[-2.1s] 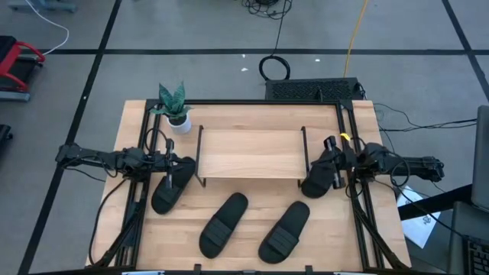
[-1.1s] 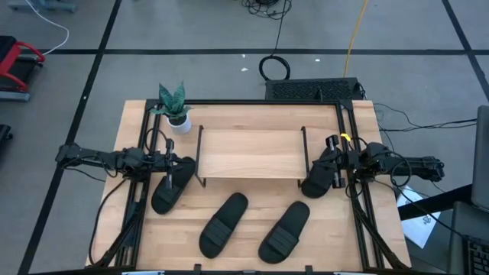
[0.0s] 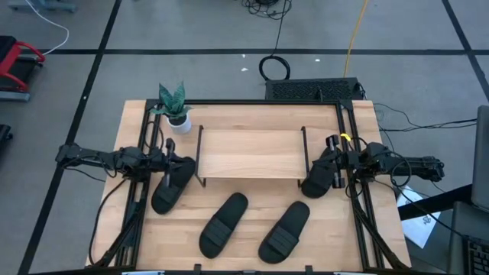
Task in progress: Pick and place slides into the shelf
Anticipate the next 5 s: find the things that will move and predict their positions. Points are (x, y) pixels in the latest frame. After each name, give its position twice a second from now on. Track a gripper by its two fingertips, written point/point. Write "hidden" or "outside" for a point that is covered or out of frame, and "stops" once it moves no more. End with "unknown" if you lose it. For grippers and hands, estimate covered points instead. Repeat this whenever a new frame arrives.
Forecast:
robot's left gripper: (192, 162)/(192, 164) (178, 142)/(178, 144) (171, 155)/(171, 157) (163, 173)/(165, 186) (169, 175)/(169, 190) (172, 189)/(169, 199) (176, 186)/(175, 196) (166, 203)/(166, 212) (169, 201)/(169, 211) (170, 192)/(169, 212) (173, 189)/(167, 207)

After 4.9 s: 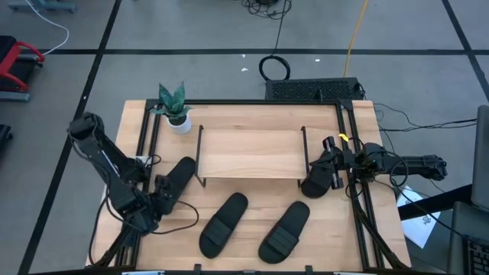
black slide sandal: (173, 185) (173, 185) (173, 185) (173, 183) (173, 181) (172, 179) (168, 184) (165, 213) (190, 214) (232, 187) (237, 162)
robot's left gripper: (174, 190)/(168, 209) (167, 184)/(162, 203) (168, 180)/(165, 197) (168, 180)/(168, 196) (162, 189)/(162, 189) (163, 183)/(163, 183) (165, 182)/(165, 182) (160, 212)/(160, 212) (186, 240)/(186, 240) (230, 201)/(230, 201) (232, 167)/(232, 167)

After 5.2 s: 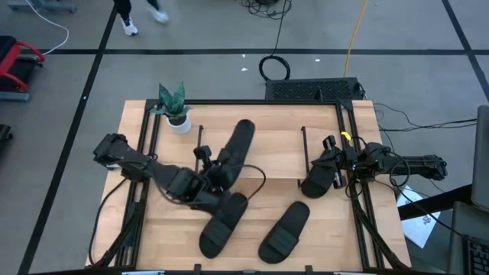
black slide sandal: (234, 154) (228, 152) (224, 150) (225, 151) (227, 152) (230, 154) (231, 157) stops
robot's left gripper: (228, 159)/(228, 159) (223, 156)/(223, 156) (220, 154)/(220, 154) (223, 156)/(224, 158) (225, 158)/(228, 169) (227, 159)/(228, 171) (231, 159)/(234, 171) (229, 161)/(231, 173) (230, 164)/(229, 176) (231, 167)/(228, 181) (204, 200)/(204, 201)

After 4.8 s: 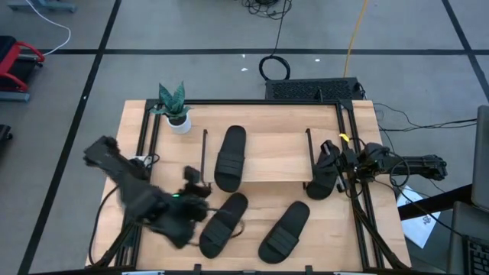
robot's left gripper: (212, 188)/(212, 191) (201, 212)/(201, 213) (196, 197)/(196, 197) (196, 196)/(196, 197) (196, 196)/(196, 197) (196, 196)/(196, 197) (196, 198)/(195, 199) (196, 197)/(195, 199) (194, 197)/(194, 199) (193, 199)/(192, 201) (192, 201)/(191, 203)
robot's right gripper: (314, 170)/(314, 170) (323, 156)/(323, 156) (319, 158)/(319, 158) (316, 160)/(316, 160) (309, 160)/(309, 160) (303, 161)/(303, 161) (318, 153)/(318, 153) (334, 160)/(334, 159) (327, 164)/(330, 155) (326, 167)/(329, 160) (324, 170)/(328, 163)

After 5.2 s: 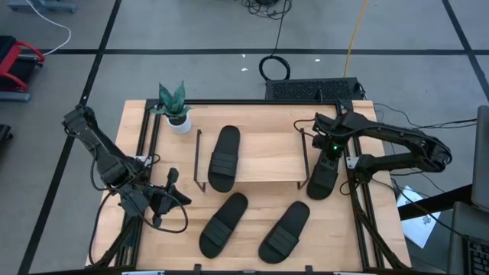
black slide sandal: (324, 173) (324, 173) (323, 174) (323, 174) (330, 161) (337, 147) (342, 124) (337, 104) (314, 114) (289, 131) (280, 147)
robot's right gripper: (323, 169)/(327, 162) (323, 172)/(327, 166) (323, 177)/(327, 170) (323, 181)/(328, 175) (328, 176)/(328, 176) (335, 156)/(335, 156) (338, 134)/(338, 134) (333, 112)/(333, 112) (307, 114)/(307, 114) (294, 140)/(294, 140) (286, 162)/(286, 162)

